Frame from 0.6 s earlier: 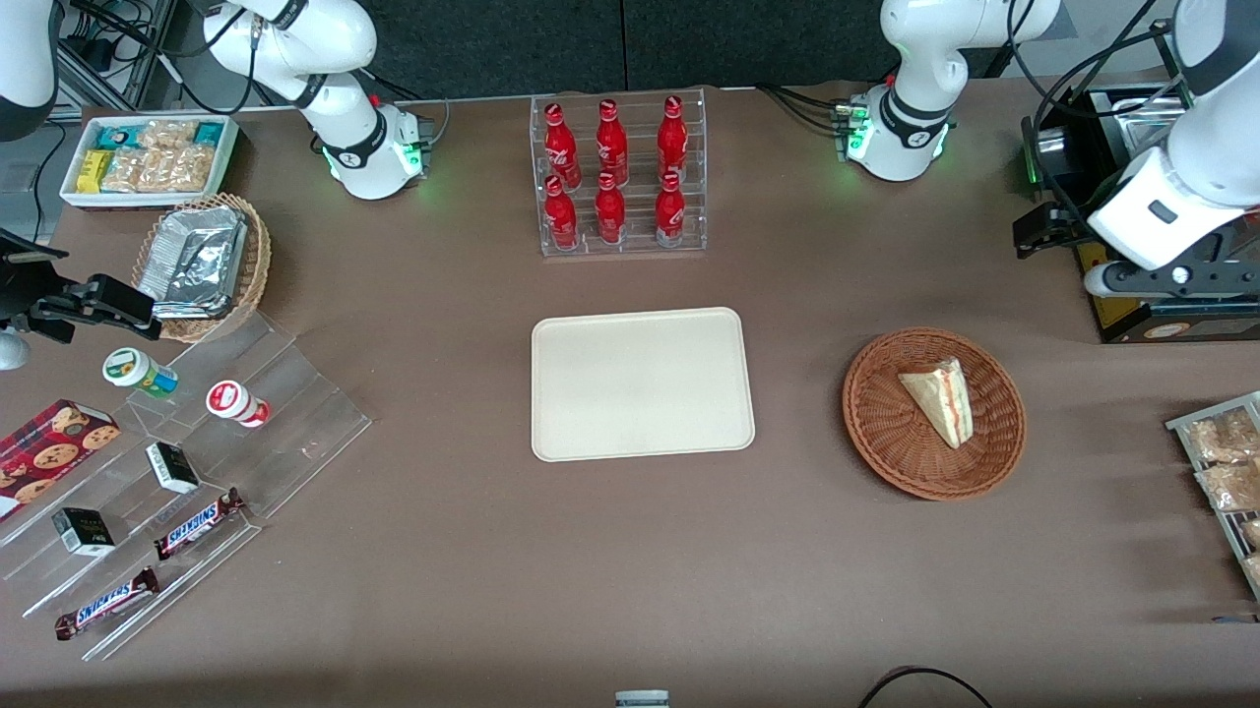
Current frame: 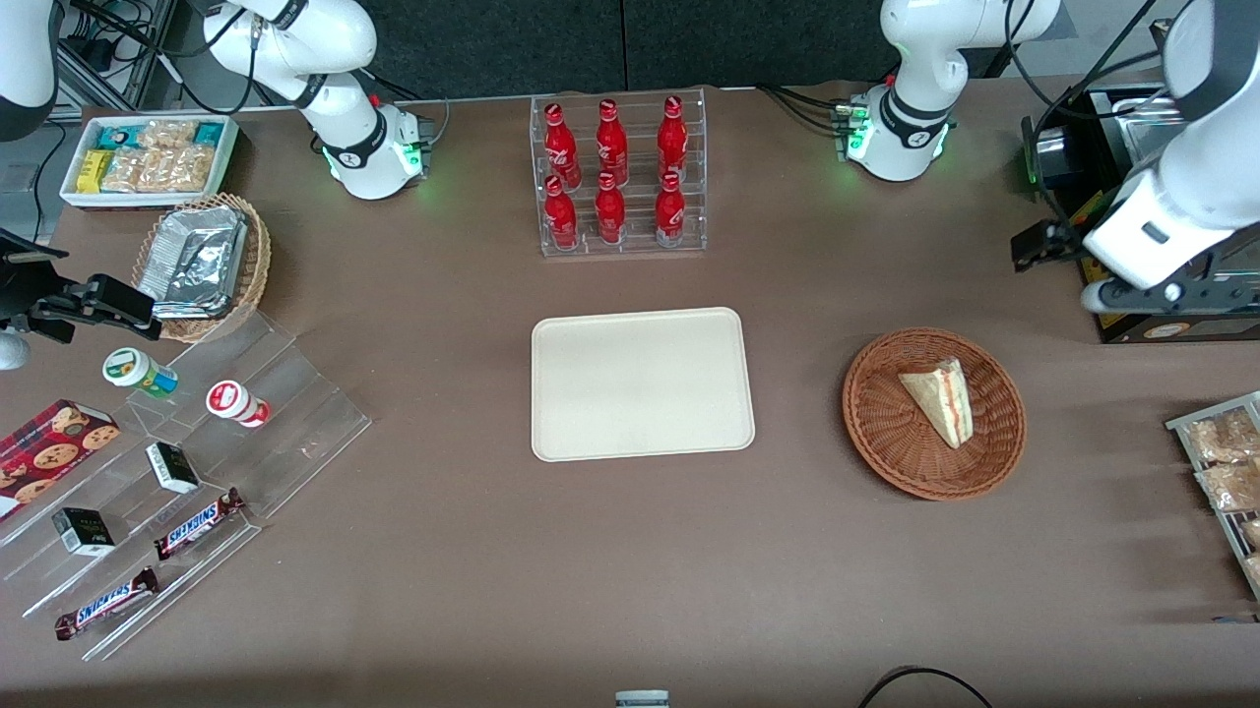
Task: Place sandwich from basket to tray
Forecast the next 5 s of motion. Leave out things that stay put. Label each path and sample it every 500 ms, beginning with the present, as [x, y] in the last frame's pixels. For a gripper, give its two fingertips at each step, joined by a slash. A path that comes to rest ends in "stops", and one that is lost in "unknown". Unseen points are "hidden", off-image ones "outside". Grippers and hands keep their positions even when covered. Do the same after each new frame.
wrapped triangular sandwich: [941, 399] [941, 399] [941, 399] [941, 401] [941, 404] [941, 405] [949, 398] [893, 391] [786, 388] [683, 385] [648, 392]
gripper: [1020, 266]/[1098, 264] [976, 322]/[1043, 319] [952, 356]/[1011, 345] [936, 393]/[984, 371] [921, 399]/[966, 375] [925, 392]/[946, 381] [953, 377]/[964, 372] [899, 366]/[908, 363] [764, 352]/[773, 351] [677, 357]/[686, 356] [641, 368]/[650, 367]

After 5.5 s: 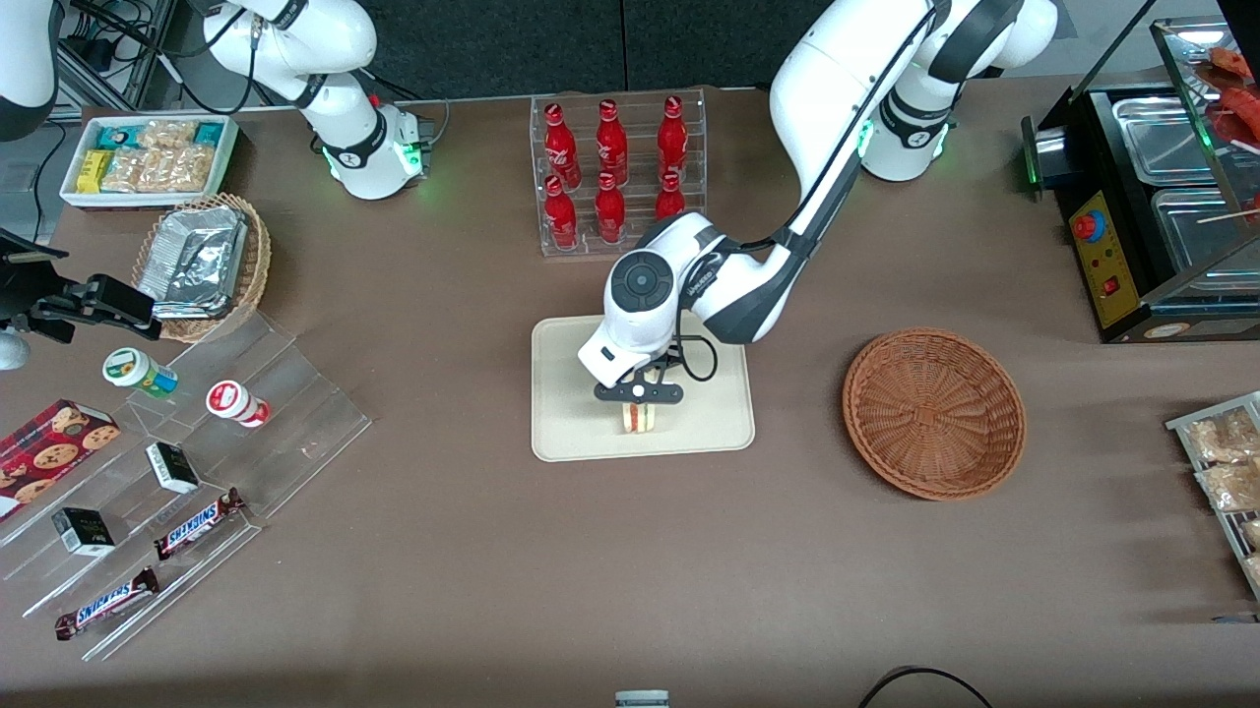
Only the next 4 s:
gripper: [636, 371]/[644, 371] [635, 372]/[644, 373] [622, 371]/[657, 373] [611, 371]/[663, 375] [620, 376]/[675, 381] [690, 398]/[750, 399] [785, 409]/[849, 412] [920, 367]/[990, 376] [992, 271]/[1071, 277]

